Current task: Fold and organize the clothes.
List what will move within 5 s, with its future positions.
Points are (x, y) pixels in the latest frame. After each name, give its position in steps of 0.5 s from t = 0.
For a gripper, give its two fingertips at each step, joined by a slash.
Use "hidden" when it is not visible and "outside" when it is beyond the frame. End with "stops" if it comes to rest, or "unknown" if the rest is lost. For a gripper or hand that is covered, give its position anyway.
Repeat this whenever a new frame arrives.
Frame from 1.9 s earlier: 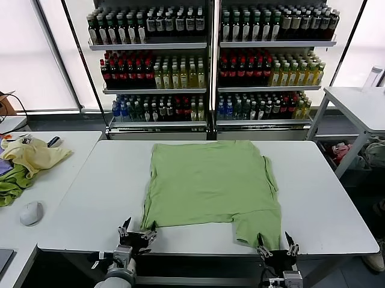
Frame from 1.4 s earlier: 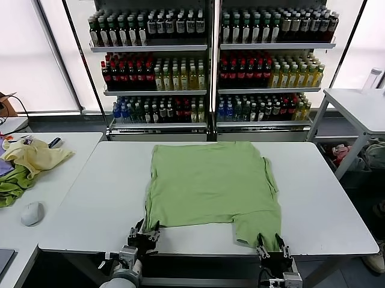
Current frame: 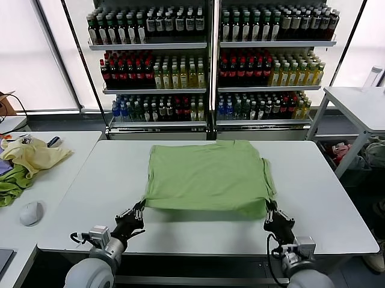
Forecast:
light green shirt: (209, 179) (209, 172) (208, 171) (208, 171) (209, 172) (209, 172) (209, 175) (205, 189) (201, 202) stops
robot's left gripper: (144, 201)/(145, 201) (149, 188)/(150, 188) (151, 183)/(157, 184) (141, 187)/(159, 188) (145, 190)/(161, 192) (156, 192)/(159, 192) (152, 197)/(153, 197) (134, 213)/(136, 213) (114, 216)/(128, 219) (113, 198)/(136, 201) (129, 175)/(149, 176)
robot's right gripper: (266, 190)/(264, 190) (259, 168)/(257, 168) (254, 165)/(250, 166) (268, 176)/(251, 180) (277, 190)/(257, 192) (270, 193)/(263, 194) (267, 200)/(265, 201) (268, 221)/(266, 221) (276, 215)/(261, 218) (269, 182)/(246, 185) (256, 158)/(236, 160)

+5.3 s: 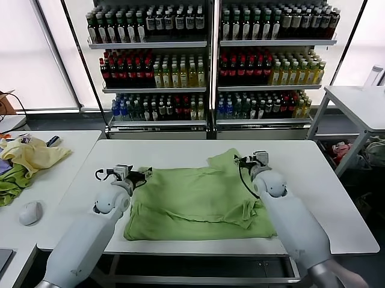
light green shirt: (201, 202) (201, 202) (200, 201) (201, 201) (201, 200) (201, 209) (201, 213) (201, 213) (201, 213) (197, 213) (180, 213)
robot's left gripper: (132, 169)/(151, 170) (137, 171)/(153, 172) (145, 176)/(150, 176) (147, 175)/(149, 175) (142, 171)/(143, 171) (142, 183)/(143, 183) (145, 197)/(147, 197) (137, 194)/(149, 196) (126, 205)/(148, 208) (133, 213)/(142, 214) (120, 215)/(121, 215)
robot's right gripper: (254, 156)/(235, 157) (247, 159)/(232, 161) (241, 164)/(237, 164) (242, 158)/(240, 158) (244, 155)/(242, 155) (250, 175)/(249, 175) (254, 193)/(252, 193) (263, 198)/(248, 200) (268, 198)/(245, 201) (269, 197)/(246, 200) (268, 194)/(246, 197)

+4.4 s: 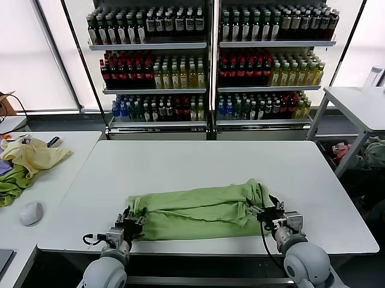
light green shirt: (200, 213) (188, 214) (150, 209) (132, 207) (145, 208) (157, 210) (159, 210) (161, 209) (162, 209) (150, 206) (117, 198)
robot's left gripper: (132, 211)/(143, 213) (128, 217)/(129, 217) (73, 192)/(75, 192) (106, 181)/(108, 181) (164, 190)/(166, 190) (180, 194)/(189, 196) (146, 187)/(167, 189) (119, 198)/(140, 198) (129, 205)/(143, 204) (136, 204)/(138, 203) (128, 199)/(129, 198)

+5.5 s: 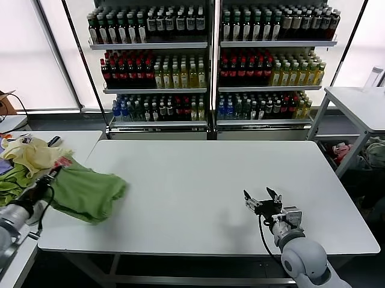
light green shirt: (85, 191) (93, 186) (156, 191) (178, 195) (180, 196) (180, 195) (189, 190) (209, 182) (222, 177) stops
robot's left gripper: (65, 171)/(66, 170) (104, 172)/(106, 172) (183, 185)/(185, 185) (202, 180)/(218, 186) (138, 169)/(161, 171) (107, 170)/(131, 170) (99, 170)/(124, 170) (103, 171)/(128, 172) (110, 173)/(135, 175) (114, 177)/(139, 179) (116, 180)/(142, 182)
robot's right gripper: (266, 190)/(243, 193) (267, 192)/(244, 195) (272, 192)/(249, 194) (268, 188)/(245, 191) (238, 190)/(217, 189) (215, 189)/(201, 188) (217, 182)/(215, 182) (236, 165)/(234, 166) (252, 157)/(244, 161) (283, 169)/(259, 173) (299, 178)/(273, 180)

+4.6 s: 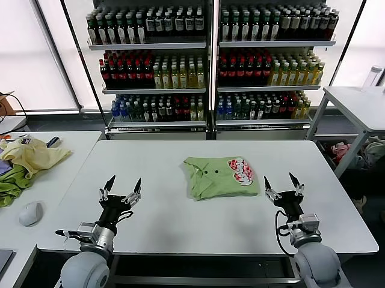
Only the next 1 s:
robot's right gripper: (288, 174)/(264, 178) (302, 177)/(275, 179) (307, 175)/(279, 177)

